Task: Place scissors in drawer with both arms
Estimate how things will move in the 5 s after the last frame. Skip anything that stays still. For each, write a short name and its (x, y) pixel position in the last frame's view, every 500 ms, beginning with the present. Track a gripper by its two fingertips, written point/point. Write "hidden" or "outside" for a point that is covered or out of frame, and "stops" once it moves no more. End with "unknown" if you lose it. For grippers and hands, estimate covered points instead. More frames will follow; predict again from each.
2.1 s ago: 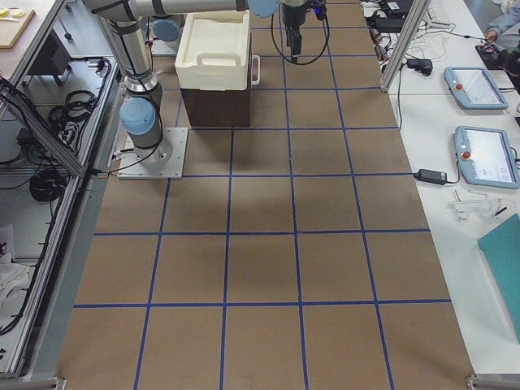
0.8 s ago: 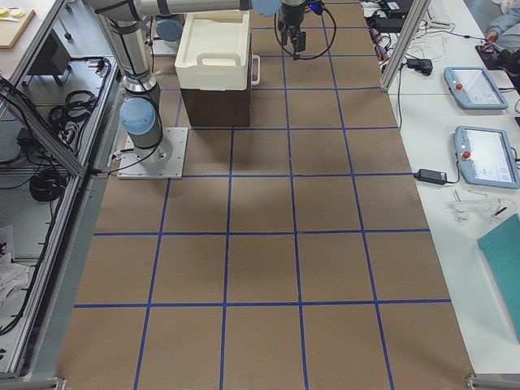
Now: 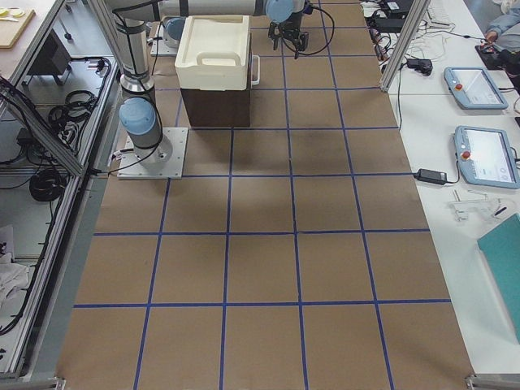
robot's left gripper: outside outside (305, 2)/(289, 1) (308, 9)/(293, 8) (307, 15)/(292, 14) (306, 17)/(292, 15) (305, 16)/(292, 14) (303, 16)/(293, 15) (302, 13)/(297, 13) (303, 9)/(298, 8) (304, 5)/(299, 4)
robot's right gripper: (275, 50)/(295, 59) (271, 53)/(290, 61) (269, 54)/(289, 61) (266, 58)/(286, 64) (263, 59)/(283, 65) (263, 61)/(283, 65) (262, 64)/(281, 69) (259, 67)/(278, 72) (259, 68)/(278, 73) stops

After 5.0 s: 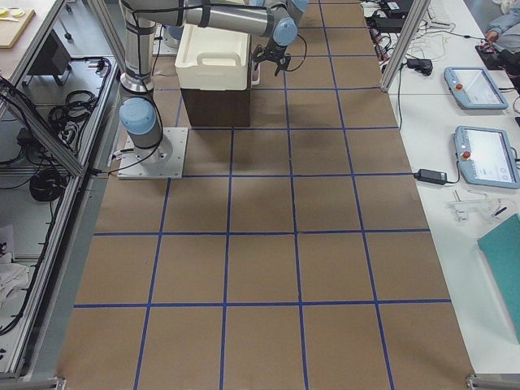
wooden drawer with white handle: (233, 72) (233, 72) (233, 72) (233, 72) (233, 72) (233, 72) (235, 72) (240, 72) (245, 72) (250, 72) (255, 73)
robot's right gripper: (255, 70)/(274, 75) (255, 70)/(274, 76) (254, 71)/(273, 76) (253, 72)/(272, 77) (254, 72)/(272, 77) (255, 72)/(274, 77) (259, 71)/(278, 76) (265, 70)/(283, 75) (268, 71)/(287, 74) (273, 70)/(292, 73) (280, 71)/(299, 74)

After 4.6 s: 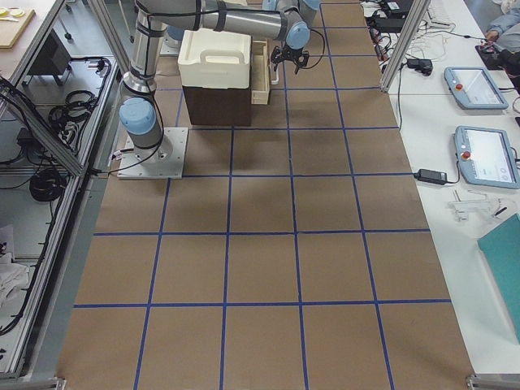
wooden drawer with white handle: (251, 71) (257, 73) (262, 74) (267, 74) (269, 74) stops
robot's left gripper: (301, 3)/(295, 2) (301, 3)/(295, 3) (301, 4)/(295, 3) (301, 4)/(295, 3) (301, 4)/(295, 3) (301, 4)/(295, 3) (300, 5)/(295, 4) (301, 6)/(296, 5) (302, 9)/(296, 9) (302, 14)/(296, 14) (295, 23)/(289, 23)
robot's right gripper: (275, 70)/(294, 73) (282, 71)/(301, 74) (287, 73)/(307, 75) (292, 72)/(312, 73) (295, 72)/(314, 72) (297, 72)/(317, 72) (298, 71)/(318, 71) (300, 69)/(320, 69) (304, 60)/(325, 60) (301, 50)/(324, 54) (294, 48)/(314, 57)

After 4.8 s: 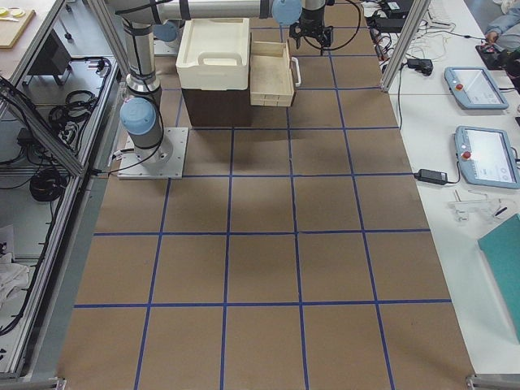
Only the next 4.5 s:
orange-handled scissors: hidden hidden (279, 38) (276, 44) (272, 49) (269, 56) (270, 64) stops
robot's left gripper: (300, 18)/(293, 18) (290, 29)/(284, 28) (280, 42)/(273, 42) (273, 52)/(266, 51) (273, 55)/(266, 54) (274, 56)/(265, 55) (284, 40)/(270, 42) (298, 4)/(288, 12) outside outside
robot's right gripper: (298, 48)/(320, 55) (290, 48)/(308, 58) (286, 45)/(303, 57) (288, 47)/(302, 61) (288, 48)/(299, 63) (289, 51)/(298, 65) (290, 48)/(298, 63) (286, 46)/(292, 61) (285, 45)/(288, 61) (285, 44)/(287, 60)

